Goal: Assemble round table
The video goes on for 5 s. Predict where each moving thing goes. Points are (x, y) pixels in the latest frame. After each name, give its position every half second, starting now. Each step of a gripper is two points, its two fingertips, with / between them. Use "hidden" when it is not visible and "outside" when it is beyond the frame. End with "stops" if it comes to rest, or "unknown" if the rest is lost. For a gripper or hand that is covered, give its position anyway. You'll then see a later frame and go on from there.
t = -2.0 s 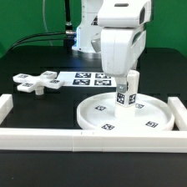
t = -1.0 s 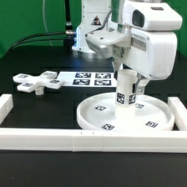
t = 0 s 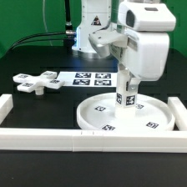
gripper: (131, 91)/(124, 83) (126, 91)/(129, 83) (121, 90)/(133, 84) (118, 88)/(137, 86) (116, 87)/(137, 87) (119, 85)/(137, 88) (120, 84)/(135, 89) (127, 84)/(130, 91) (127, 83)/(135, 92) (122, 84)/(142, 91) (114, 85)/(146, 86)

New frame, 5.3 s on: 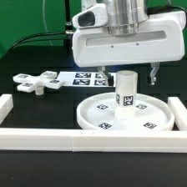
gripper: (114, 86)/(147, 84) (117, 86)/(148, 80) (119, 88)/(143, 78) (123, 90)/(133, 78) (128, 91)/(123, 79) (126, 89)/(123, 81) (124, 89)/(124, 81) (119, 87)/(132, 82) (117, 86)/(136, 83) (117, 84)/(138, 84) (106, 82)/(138, 80)

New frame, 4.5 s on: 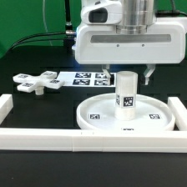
gripper: (117, 84)/(138, 84) (106, 82)/(138, 80) (96, 72)/(126, 69) (71, 72)/(98, 68) (56, 69)/(83, 64) (30, 73)/(55, 67) (27, 74)/(52, 68) (18, 75)/(44, 71) (21, 77)/(47, 74) (22, 79)/(48, 76) (23, 81)/(49, 78)

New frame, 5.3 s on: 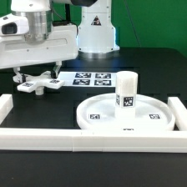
white cross-shaped table base: (39, 82) (39, 82) (40, 81) (43, 78) (83, 59) (111, 44) (116, 47) (129, 57) (129, 59) (129, 60) (128, 59)
gripper: (24, 83)/(50, 79) (25, 86)/(50, 81) (29, 86)/(47, 82) (36, 81)/(54, 78) (76, 60)/(96, 57) (98, 48)/(119, 46) (113, 48)/(134, 45) (118, 62)/(140, 58) (118, 64)/(139, 61) (118, 65)/(140, 62) (117, 62)/(138, 59)

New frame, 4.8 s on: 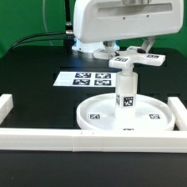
white cross-shaped table base: (128, 58) (128, 59) (127, 64) (127, 66) stops
gripper: (117, 62)/(139, 59) (117, 64)/(138, 61) (116, 69)/(137, 66) (115, 72)/(136, 68) (115, 72)/(136, 68) (114, 71)/(135, 68) (117, 70)/(140, 70) (119, 69)/(137, 73) (125, 67)/(133, 73) (127, 67)/(129, 74) (128, 52)/(134, 59)

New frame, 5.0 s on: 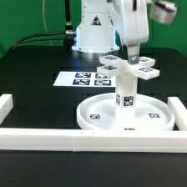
gripper: (128, 52)/(134, 59) (127, 50)/(139, 56) (124, 53)/(155, 55) (117, 57)/(153, 54) (121, 64)/(151, 56) (123, 66)/(143, 56) (125, 68)/(133, 56) (132, 67)/(127, 55) (129, 72)/(126, 60) (127, 77)/(125, 64) (126, 76)/(125, 66)

